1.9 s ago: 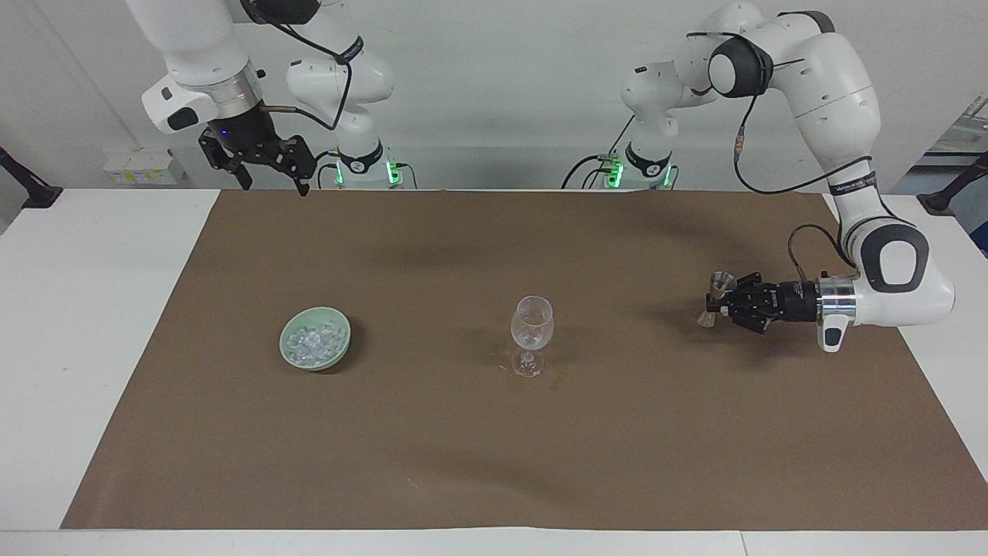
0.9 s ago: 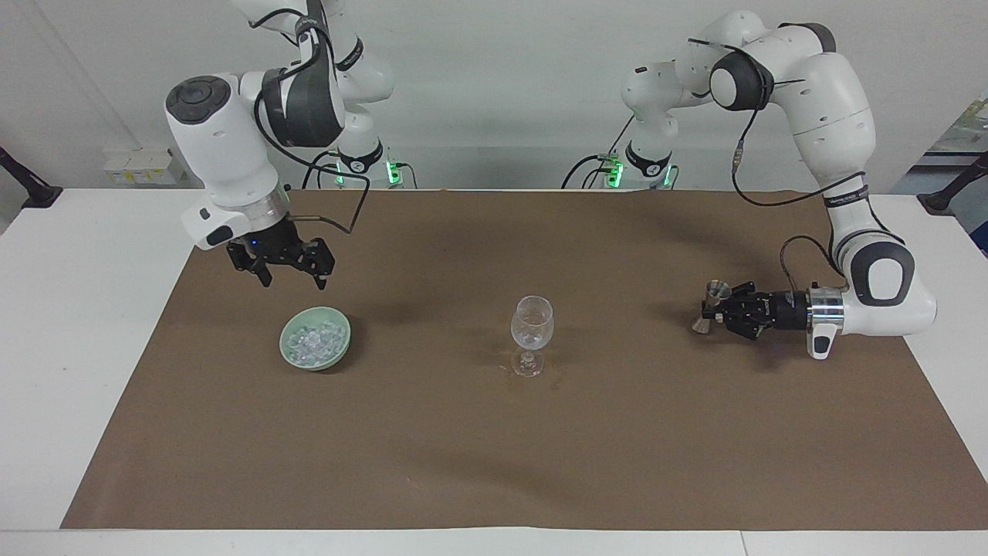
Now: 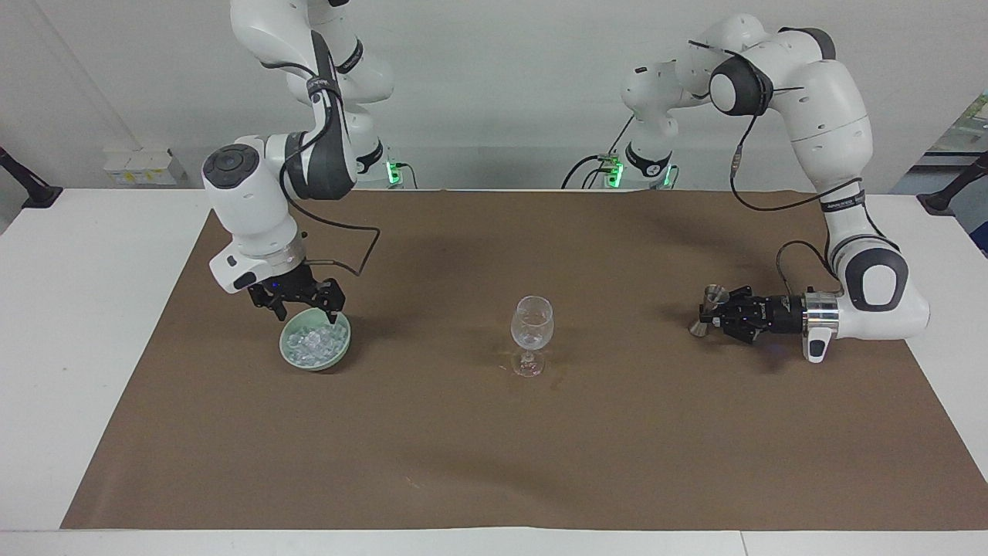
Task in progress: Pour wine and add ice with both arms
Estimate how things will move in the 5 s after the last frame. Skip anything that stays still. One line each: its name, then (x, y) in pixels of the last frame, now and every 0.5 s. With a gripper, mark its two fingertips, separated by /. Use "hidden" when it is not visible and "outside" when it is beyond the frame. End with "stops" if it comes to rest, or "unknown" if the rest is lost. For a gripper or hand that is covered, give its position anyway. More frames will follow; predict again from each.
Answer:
clear ice cube: (307, 340) (307, 340) (307, 340) (307, 340) (307, 340) (307, 340) (304, 335) (291, 317) (284, 300) (292, 276) (408, 254)
robot's left gripper: (699, 319)/(700, 311) (706, 330)/(705, 304) (724, 334)/(726, 303) (784, 323)/(783, 294) (823, 298)/(823, 273) (851, 259)/(861, 241) (835, 216)/(865, 205) (793, 184)/(842, 174) (774, 169)/(826, 163) (771, 168)/(823, 162) (776, 159)/(828, 154)
robot's right gripper: (286, 316)/(332, 319) (284, 317)/(331, 319) (282, 324)/(325, 327) (290, 336)/(326, 338) (296, 336)/(323, 338) (305, 338)/(315, 338) (300, 338)/(311, 339) (286, 311)/(297, 312) (278, 282)/(290, 283) (326, 260)/(338, 261) (431, 250)/(442, 251)

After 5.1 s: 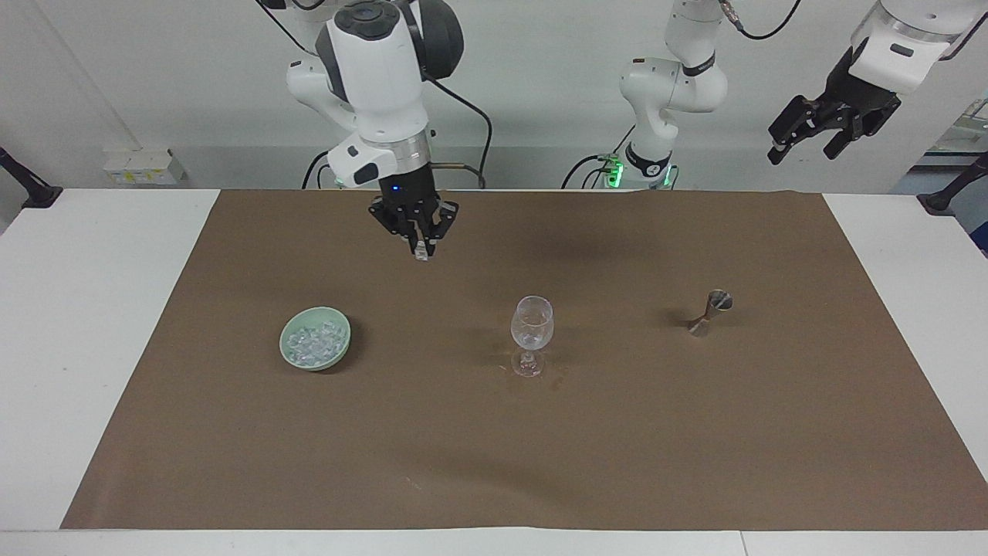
clear ice cube: (421, 252) (479, 252) (508, 276) (527, 294) (531, 308) (533, 311) (533, 312) (531, 321) (529, 338) stops
robot's left gripper: (777, 159)/(829, 154) (774, 160)/(826, 155) (769, 170)/(822, 166) (772, 181)/(827, 177) (769, 184)/(823, 179) (770, 183)/(824, 178) (760, 183)/(813, 180) (745, 182)/(798, 181) (747, 180)/(799, 178) (758, 181)/(811, 181) (757, 186)/(810, 186)
robot's right gripper: (441, 249)/(453, 250) (490, 260)/(502, 261) (517, 284)/(528, 284) (523, 300)/(535, 301) (526, 308)/(538, 309) (527, 310)/(538, 310) (526, 310)/(539, 310) (521, 309)/(544, 310) (502, 295)/(552, 297) (442, 271)/(493, 277) (371, 247)/(423, 255)

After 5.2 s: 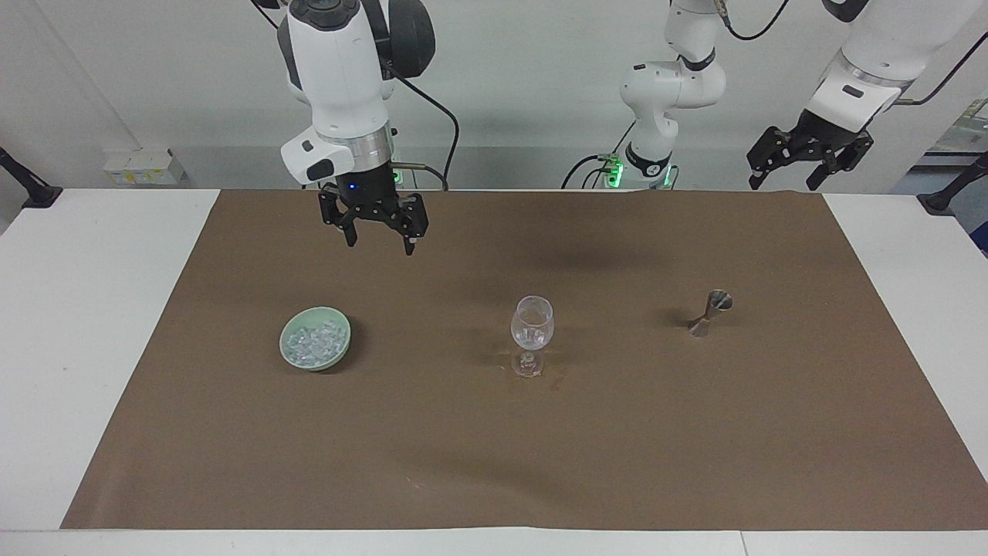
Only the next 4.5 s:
robot's left gripper: (755, 185)/(809, 186) (754, 179)/(807, 180) (747, 163)/(798, 164) (751, 164)/(803, 164) (767, 142)/(821, 142) (778, 80)/(834, 82) (775, 88)/(831, 89) (754, 169)/(806, 170) (744, 190)/(794, 190) unknown
robot's right gripper: (356, 243)/(409, 251) (316, 220)/(370, 230) (307, 218)/(361, 228) (277, 198)/(332, 209) (267, 194)/(321, 203) (263, 193)/(317, 202) (261, 193)/(315, 202) stops

